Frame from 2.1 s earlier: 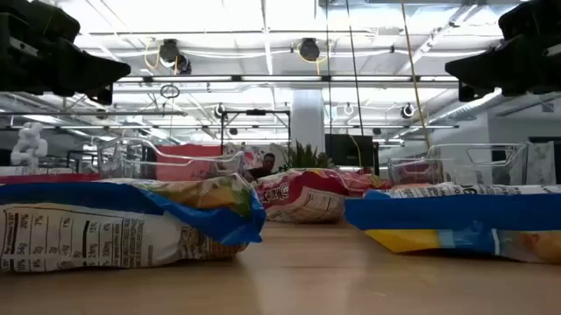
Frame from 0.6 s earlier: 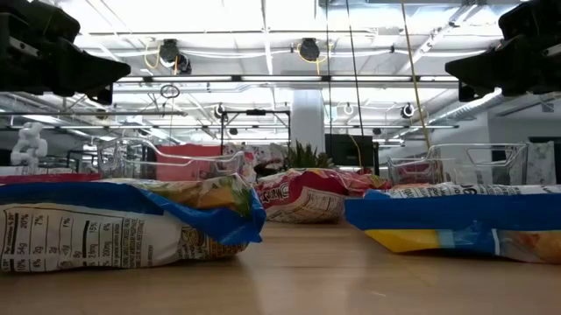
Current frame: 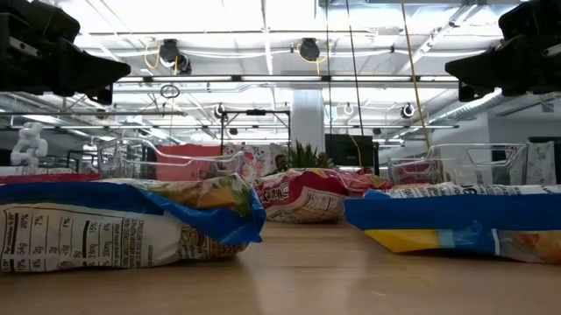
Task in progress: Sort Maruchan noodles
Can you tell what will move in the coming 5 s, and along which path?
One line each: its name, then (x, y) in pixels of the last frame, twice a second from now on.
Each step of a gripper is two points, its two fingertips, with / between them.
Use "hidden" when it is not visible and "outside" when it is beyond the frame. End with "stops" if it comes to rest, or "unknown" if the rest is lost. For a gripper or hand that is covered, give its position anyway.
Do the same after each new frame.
robot's left gripper: (128, 69)/(127, 69) (128, 69)/(127, 69) (128, 69)/(127, 69) (128, 69)/(127, 69) (128, 69)/(127, 69) (128, 68)/(127, 68) (130, 62)/(130, 62) (134, 31)/(134, 31) outside (176, 1)/(175, 1) (187, 33)/(186, 32)
robot's right gripper: (445, 92)/(445, 92) (445, 92)/(445, 92) (445, 92)/(445, 92) (436, 70)/(436, 70) outside outside (433, 40)/(433, 42) (506, 116)/(501, 119) (540, 166)/(527, 167) (544, 199)/(528, 194) (534, 225)/(523, 220)

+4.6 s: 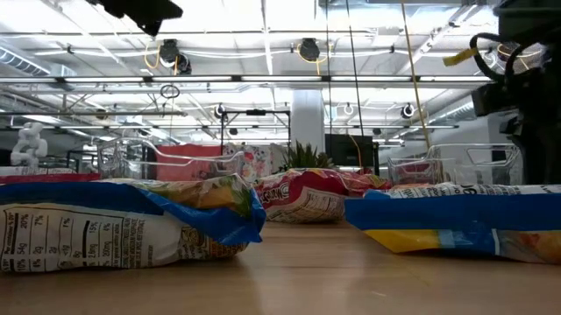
orange chicken ramen packet: (445, 200) (445, 200) (445, 200) (426, 184) (391, 133) (381, 84) (372, 74) (364, 64) (345, 57) (326, 51) (320, 54)
robot's left gripper: (182, 15)/(181, 15) (189, 33)/(188, 33) (196, 21)/(195, 21) outside (216, 0)/(216, 0) (218, 6)/(218, 6) (229, 33)/(229, 33) (220, 60)/(220, 60) (250, 33)/(248, 24) (271, 43)/(279, 31) (265, 50)/(274, 43)
robot's right gripper: (543, 208)/(529, 202) (528, 224)/(518, 219) (508, 219)/(507, 218) (469, 204)/(469, 204) (397, 97)/(397, 97) (393, 60)/(393, 60) (383, 49)/(383, 49) (366, 32)/(366, 32) (326, 20)/(326, 20) (323, 19)/(323, 19) (324, 26)/(324, 26)

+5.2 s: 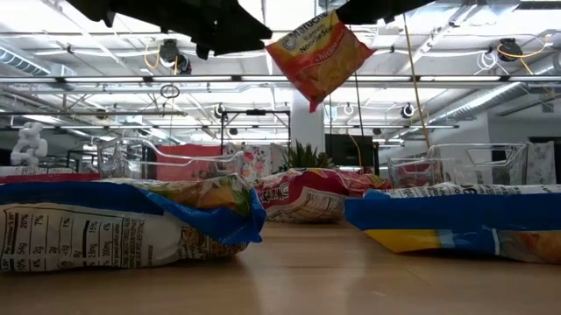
orange chicken ramen packet: (320, 59) (321, 58) (322, 57) (320, 56) (278, 73) (209, 100) (202, 145) (204, 147) (202, 153) (200, 160) (199, 164)
robot's left gripper: (263, 43)/(269, 33) (270, 58)/(276, 49) (276, 51)/(277, 49) (276, 48)/(276, 48) (232, 47)/(232, 47) (194, 69)/(194, 69) (199, 112)/(199, 112) (201, 115)/(201, 115) (201, 123)/(201, 123) (200, 123)/(200, 123) (197, 125)/(198, 129)
robot's right gripper: (324, 29)/(324, 29) (324, 28)/(324, 28) (323, 27)/(323, 27) (322, 26)/(324, 26) (359, 7)/(367, 7) outside (366, 1)/(372, 0) (366, 7)/(372, 5) stops

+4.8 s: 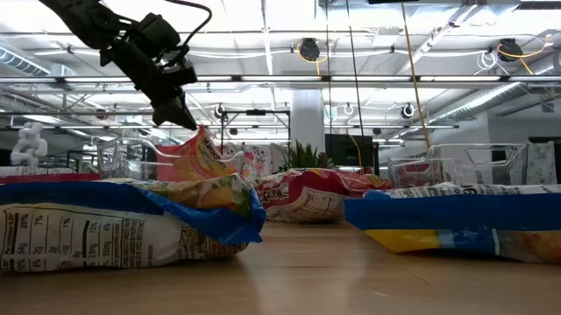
red and yellow ramen packet: (317, 195) (317, 195) (317, 195) (317, 195) (317, 195) (317, 195) (316, 196) (314, 196) (328, 178) (352, 130) (374, 91)
robot's left gripper: (196, 125)/(196, 128) (201, 128)/(202, 130) (214, 117)/(215, 119) (219, 98)/(220, 98) (226, 85)/(225, 82) (212, 75)/(206, 70) (201, 60)/(191, 53) (200, 59)/(190, 52) (207, 65)/(198, 61) (221, 72)/(217, 70) (221, 73)/(217, 71)
robot's right gripper: (366, 7)/(372, 6) (366, 10)/(371, 10) (335, 54)/(341, 54) (324, 94)/(328, 103) (330, 131)/(330, 144) (345, 150)/(347, 157) (359, 208)/(363, 209) (355, 216)/(357, 215) (341, 172)/(341, 172) (349, 89)/(349, 89) (371, 53)/(371, 53)

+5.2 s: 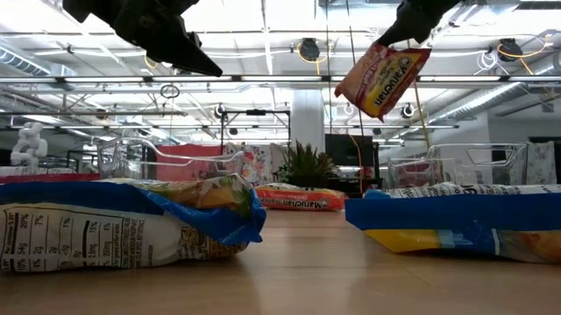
red and yellow ramen packet: (382, 81) (396, 94) (409, 106) (432, 121) (438, 141) (447, 156) (463, 184) (466, 191) stops
robot's left gripper: (221, 73)/(217, 71) (222, 77)/(219, 75) (222, 77)/(219, 74) (222, 77)/(218, 75) (232, 60)/(229, 59) (235, 53)/(233, 51) (236, 55)/(234, 54) (234, 65)/(232, 63) (198, 87)/(197, 85) (83, 108)/(80, 101) outside
robot's right gripper: (377, 49)/(377, 49) (394, 60)/(394, 60) (404, 77)/(404, 77) (425, 92)/(425, 92) (428, 107)/(428, 107) (438, 122)/(439, 121) (432, 121)/(434, 119) (364, 80)/(366, 81) (338, 74)/(339, 76) (338, 70)/(338, 72) (339, 57)/(338, 60)

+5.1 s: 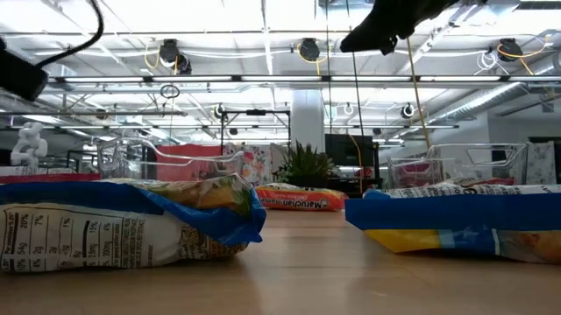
red and white ramen packet: (48, 197) (48, 197) (48, 197) (50, 196) (55, 194) (73, 185) (92, 167) (122, 145) (160, 124) (197, 103) (208, 102)
blue ramen packet: (121, 224) (121, 224) (121, 224) (121, 224) (119, 224) (109, 224) stops
robot's left gripper: outside outside outside outside outside (34, 191)/(33, 191) (85, 153)/(85, 153) (141, 104)/(141, 104) (179, 85)/(179, 85) (202, 68)/(202, 68) (215, 72)/(215, 72)
robot's right gripper: (339, 54)/(339, 58) (357, 52)/(355, 56) (370, 67)/(366, 71) (373, 75)/(369, 78) (373, 75)/(369, 78) (370, 71)/(366, 75) (349, 78)/(347, 81) (307, 89)/(308, 97) (260, 113)/(268, 121) (235, 117)/(249, 136) (226, 112)/(237, 132)

